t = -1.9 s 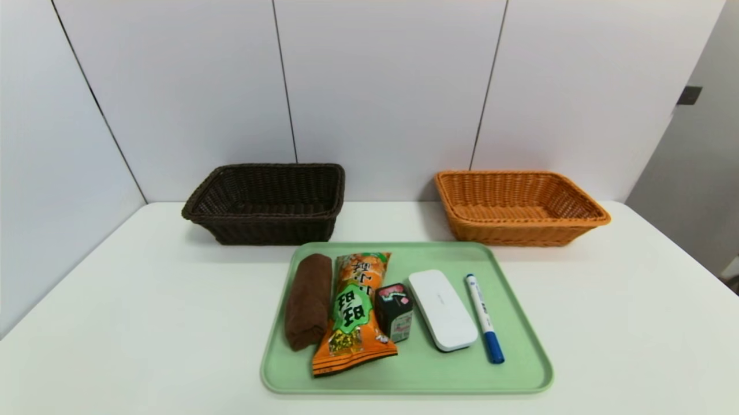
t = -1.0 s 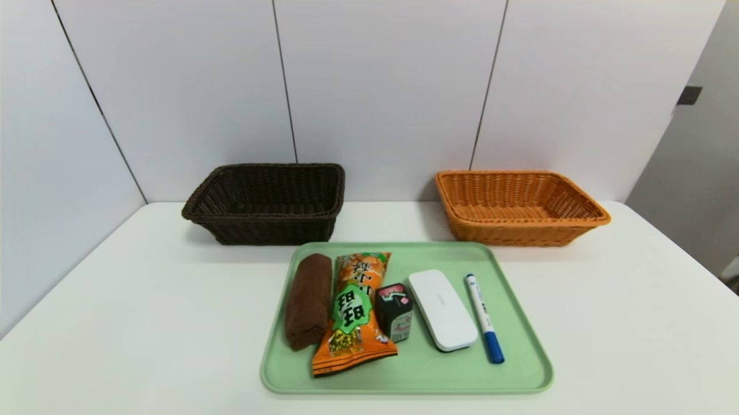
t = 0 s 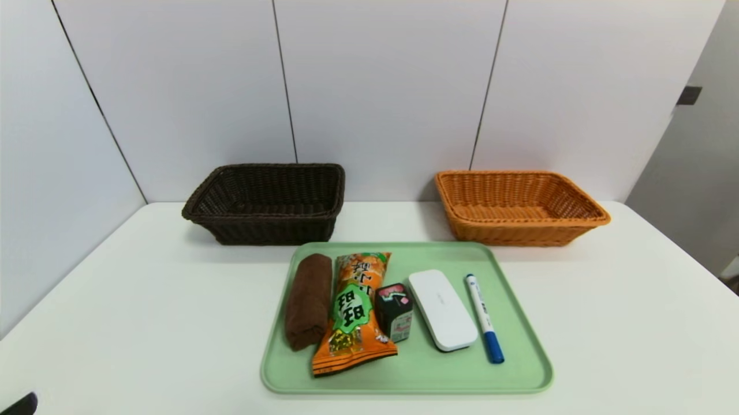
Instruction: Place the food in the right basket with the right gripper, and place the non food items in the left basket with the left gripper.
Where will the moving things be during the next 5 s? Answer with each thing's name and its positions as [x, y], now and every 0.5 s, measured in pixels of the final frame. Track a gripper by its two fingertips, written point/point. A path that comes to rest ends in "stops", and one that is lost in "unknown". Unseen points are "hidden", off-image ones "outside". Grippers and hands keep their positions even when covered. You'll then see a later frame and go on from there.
rolled brown towel: [308, 302] [308, 302] [308, 302] [308, 302] [308, 302] [308, 302] [308, 302] [308, 302] [308, 302] [300, 300] [290, 265]
robot's left gripper: outside/[26, 405] [37, 275]/[113, 273] [116, 238]/[173, 233] [205, 236]/[255, 237] [269, 256]/[326, 263] [287, 264]/[342, 272] [282, 271]/[335, 278] [281, 275]/[333, 282] [281, 277]/[333, 286] [294, 283]/[318, 287] [294, 259]/[306, 260]
robot's right gripper: outside outside [637, 238]/[693, 218] [601, 232]/[649, 208] [588, 230]/[636, 210] [589, 235]/[638, 217] [590, 231]/[638, 214] [591, 232]/[628, 212] [594, 235]/[624, 211] stops

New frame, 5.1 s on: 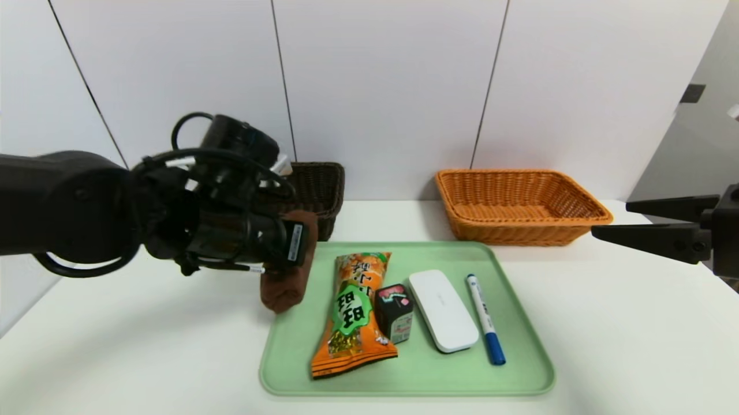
rolled brown towel: [289, 261] [262, 211] [234, 161] [228, 181] [240, 191] [247, 189] stops
robot's left gripper: [291, 250]/[304, 252] [251, 154]/[265, 155] [234, 147]/[246, 147] [228, 169]/[238, 169] [220, 173]/[246, 173] [203, 156]/[244, 155] [170, 120]/[223, 117] [162, 130]/[225, 121] [151, 179]/[220, 169] [136, 223]/[207, 211] [122, 249]/[195, 239]
robot's right gripper: [598, 233]/[629, 210] [600, 232]/[631, 209] [599, 236]/[630, 212] [600, 236]/[632, 211] [600, 235]/[632, 211] [600, 236]/[632, 212] [603, 234]/[634, 214] [604, 234]/[636, 214] [603, 233]/[635, 213] [602, 225]/[633, 205] [600, 216]/[631, 197]

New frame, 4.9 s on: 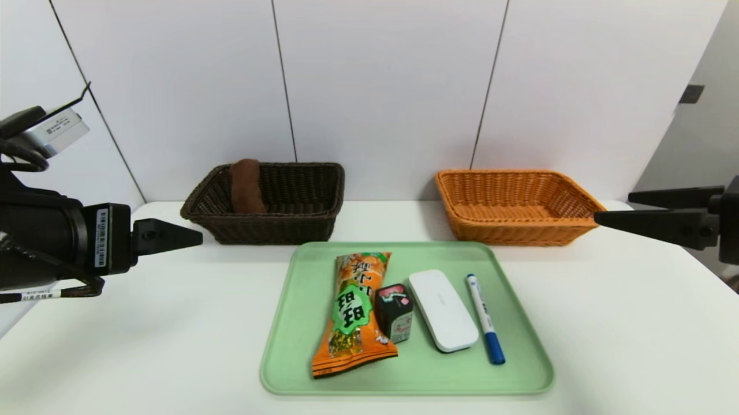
robot's left gripper: [123, 247]/[196, 237] [114, 255]/[188, 246] [111, 257]/[185, 248] [113, 258]/[187, 249] [115, 267]/[189, 259] [117, 281]/[191, 275] [125, 292]/[197, 287] [132, 296]/[202, 291] [132, 296]/[202, 291] [132, 300]/[201, 295] [132, 301]/[202, 297]
robot's right gripper: [601, 218]/[632, 199] [590, 192]/[621, 177] [547, 160]/[580, 152] [489, 146]/[524, 146] [412, 179]/[462, 173] [362, 220]/[418, 213] [342, 252]/[399, 237] [337, 275]/[393, 258] [339, 287]/[395, 270] [336, 296]/[390, 278] [337, 304]/[390, 286]

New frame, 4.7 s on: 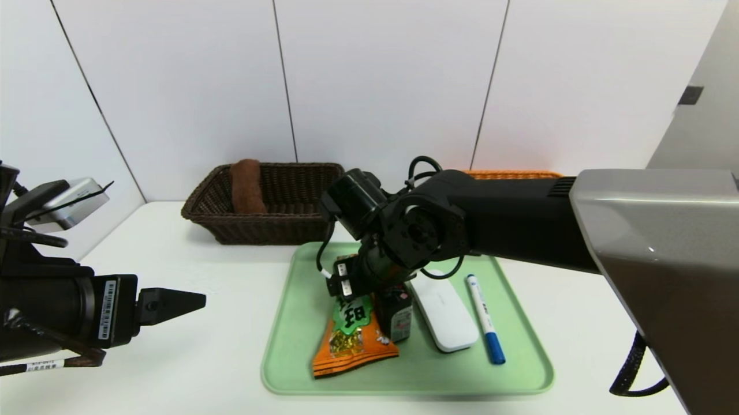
orange snack bag: [354, 317] [354, 316] [354, 315] [354, 315] [354, 315] [355, 316] [356, 317] [359, 317] [367, 315] [365, 301] [369, 274]
small black carton: [394, 312] [394, 312] [394, 312] [394, 312] [394, 312] [394, 313] [395, 314] [401, 314] [416, 310] [416, 309] [420, 303]
robot's right gripper: [336, 300]/[389, 281] [338, 302]/[390, 284] [341, 284]/[396, 268] [343, 270]/[399, 255] [340, 280]/[395, 265] [341, 285]/[393, 270] [341, 290]/[392, 275] [348, 289]/[387, 278] [356, 282]/[374, 277] [353, 267]/[368, 263] [355, 239]/[370, 237]

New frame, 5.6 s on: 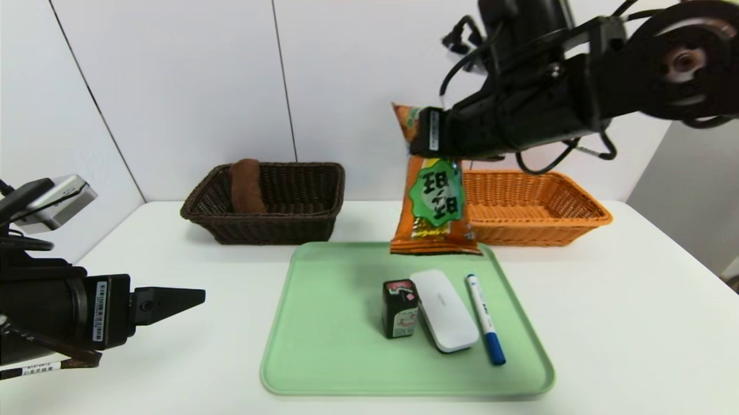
orange snack bag: [433, 184] [500, 155] [561, 132] [567, 146] [538, 164] [518, 190] [503, 201] stops
robot's left gripper: [132, 297]/[200, 293] [131, 297]/[199, 292] [132, 299]/[199, 294] [133, 302]/[200, 297] [136, 301]/[202, 294] [134, 304]/[201, 297] [131, 303]/[197, 296] [127, 305]/[193, 298] [125, 305]/[190, 299] [118, 309]/[184, 303] [115, 311]/[182, 305]
robot's right gripper: [417, 149]/[432, 150] [489, 108]/[504, 106] [526, 117]/[536, 106] [529, 138]/[533, 124] [509, 163]/[512, 151] [499, 186]/[503, 161] [498, 166]/[511, 127] [498, 140]/[536, 99] [474, 157]/[531, 143] [419, 201]/[482, 203] [388, 273]/[454, 261]

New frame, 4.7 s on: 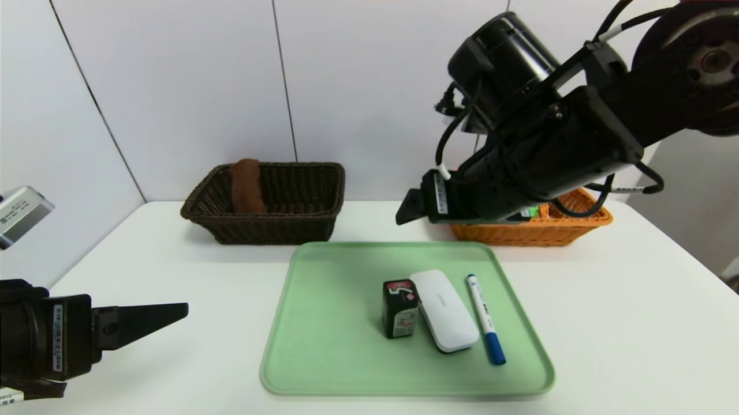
small black carton: [400, 309] [400, 309] [400, 309] [400, 309] [396, 309] [395, 283] [432, 201] [487, 158] [495, 175] [486, 193] [493, 209]
robot's right gripper: [405, 221]/[471, 220] [379, 292]/[445, 276] [371, 316]/[435, 295] [367, 321]/[426, 302] [383, 316]/[410, 307] [385, 293]/[412, 285] [419, 199]/[447, 195] [477, 147]/[503, 146] [488, 168]/[512, 167] [478, 184]/[499, 184] [470, 192]/[506, 191]

